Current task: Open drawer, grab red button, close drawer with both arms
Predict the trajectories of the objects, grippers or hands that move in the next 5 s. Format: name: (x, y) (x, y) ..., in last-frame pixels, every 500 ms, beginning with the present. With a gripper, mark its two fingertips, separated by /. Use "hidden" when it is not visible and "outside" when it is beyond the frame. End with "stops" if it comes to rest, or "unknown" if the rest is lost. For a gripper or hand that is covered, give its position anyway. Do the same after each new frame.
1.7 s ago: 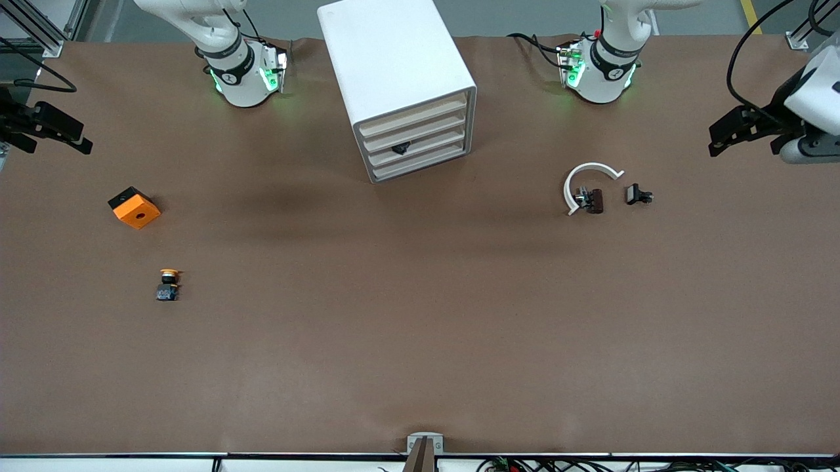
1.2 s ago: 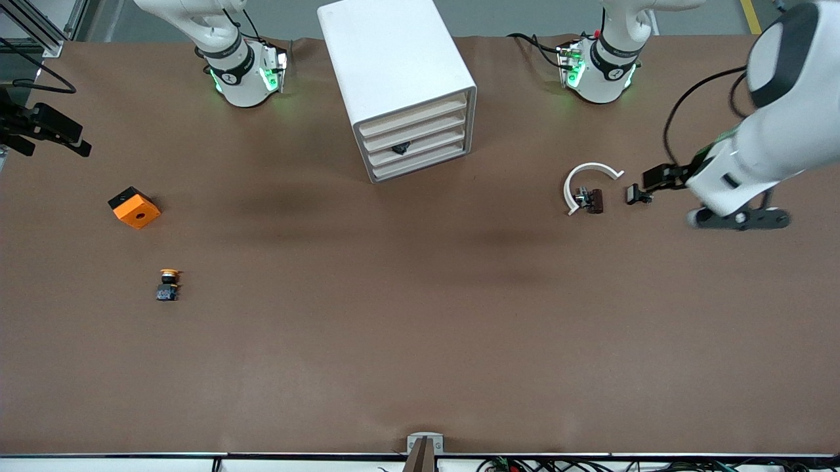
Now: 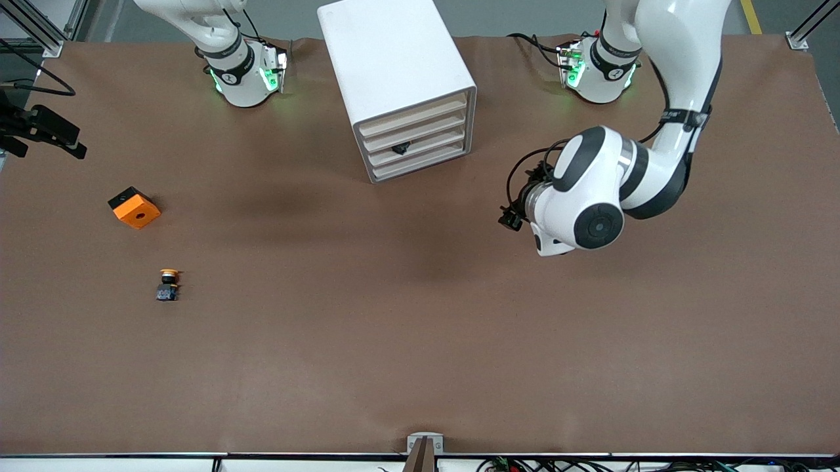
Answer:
white drawer: (402, 94) (402, 94) (402, 94) (402, 94) (402, 94) (403, 98) (406, 105) (408, 111) (417, 133) (423, 148) (425, 154)
red push button: hidden hidden hidden hidden hidden hidden hidden (407, 123) (415, 138) (422, 151) (424, 156)
robot's left gripper: (504, 207)/(527, 174) (471, 194)/(476, 161) (452, 184)/(449, 155) (436, 164)/(432, 142) (423, 145)/(420, 128) (417, 135)/(415, 122) (416, 131)/(415, 127) (420, 142)/(420, 138) (428, 162)/(427, 158) (438, 181)/(438, 177) (440, 202)/(438, 184)
robot's right gripper: (28, 153)/(83, 154) (24, 150)/(79, 152) (23, 151)/(78, 153) (25, 151)/(81, 153) (44, 163)/(96, 164) (82, 191)/(128, 191) (85, 193)/(130, 193) (87, 193)/(132, 193) (117, 187)/(161, 195) (205, 173)/(247, 191) (285, 170)/(321, 191)

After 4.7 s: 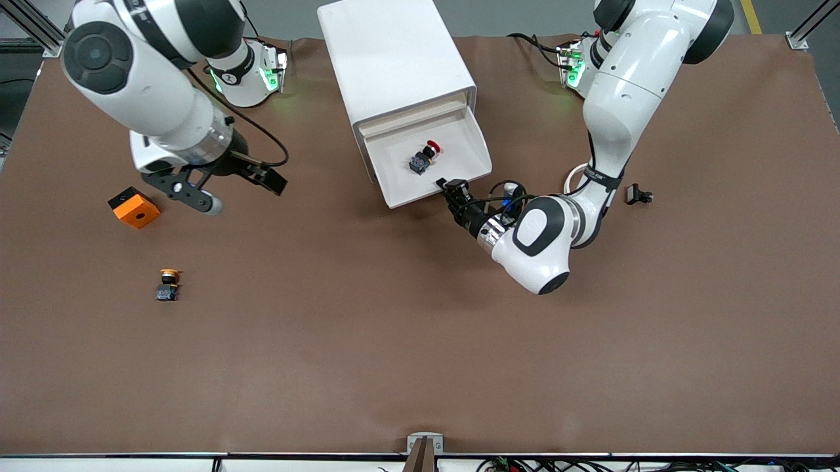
red push button: (424, 156) (424, 157) (424, 157) (424, 157) (424, 157) (424, 158) (424, 159) (424, 160) (359, 203) (284, 240) (233, 267)
robot's left gripper: (438, 185)/(437, 180) (445, 214)/(442, 188) (484, 248)/(484, 214) (523, 262)/(529, 223) (585, 279)/(596, 237) (594, 275)/(615, 238) (594, 269)/(624, 238) (577, 260)/(612, 235) (532, 248)/(569, 229) (486, 244)/(524, 235) (450, 225)/(486, 218)
robot's right gripper: (240, 170)/(279, 189) (316, 163)/(351, 183) (372, 154)/(404, 173) (396, 153)/(427, 171) (400, 157)/(430, 175) (404, 160)/(435, 177) (414, 167)/(428, 175) (412, 173)/(426, 181) (360, 206)/(377, 213) (263, 255)/(281, 258) (223, 282)/(240, 283)

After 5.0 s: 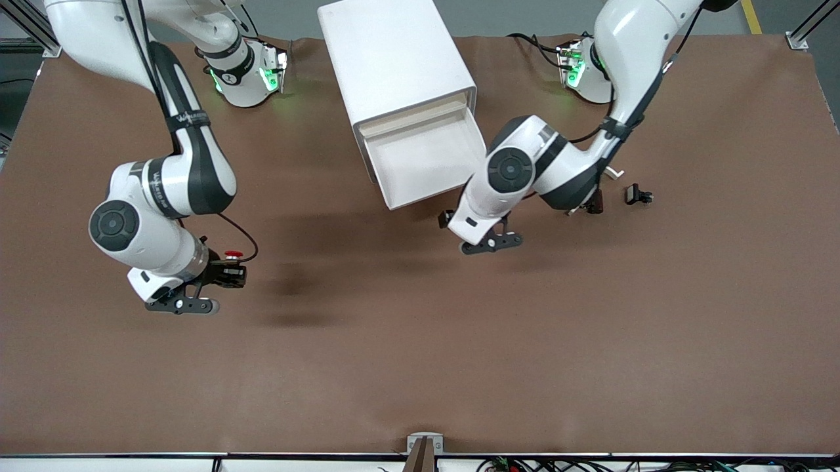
white drawer: (425, 155) (420, 143) (408, 110) (402, 94) stops
red push button: (232, 267) (225, 279) (217, 278) (201, 279) stops
robot's left gripper: (450, 225)/(486, 218) (422, 193)/(456, 184) (405, 157)/(438, 148) (401, 149)/(433, 138) (418, 182)/(450, 168) (466, 230)/(500, 211) (547, 266)/(584, 246) (608, 268)/(651, 250) (663, 225)/(716, 212) (702, 160)/(759, 152) (695, 123)/(752, 117)
robot's right gripper: (223, 283)/(240, 283) (218, 293)/(233, 294) (207, 290)/(222, 292) (190, 291)/(205, 292) (193, 291)/(208, 291) (184, 294)/(211, 294) (160, 300)/(197, 298) (116, 273)/(159, 270) (71, 253)/(122, 250) (51, 242)/(105, 239) (16, 196)/(75, 193)

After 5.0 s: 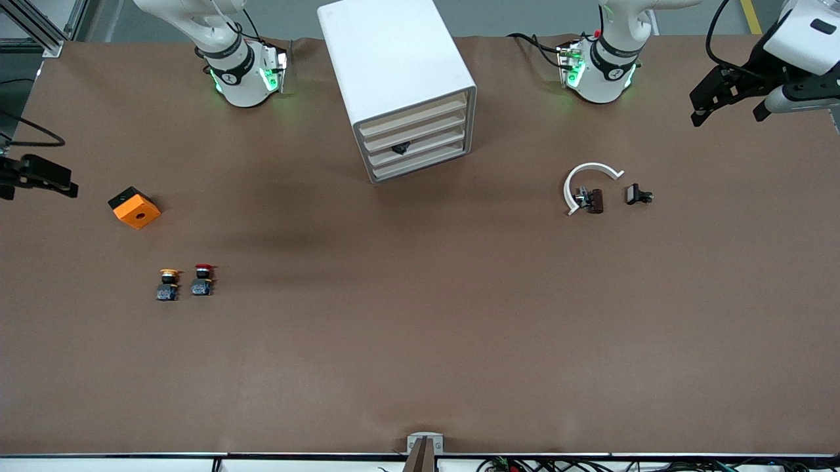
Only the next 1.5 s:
robot's left gripper: (695, 123)/(752, 117) (693, 130)/(748, 124) (695, 141)/(750, 135) (699, 146)/(755, 140)
robot's right gripper: (16, 195)/(75, 193) (14, 165)/(72, 164) (30, 146)/(85, 145) (34, 139)/(88, 138)

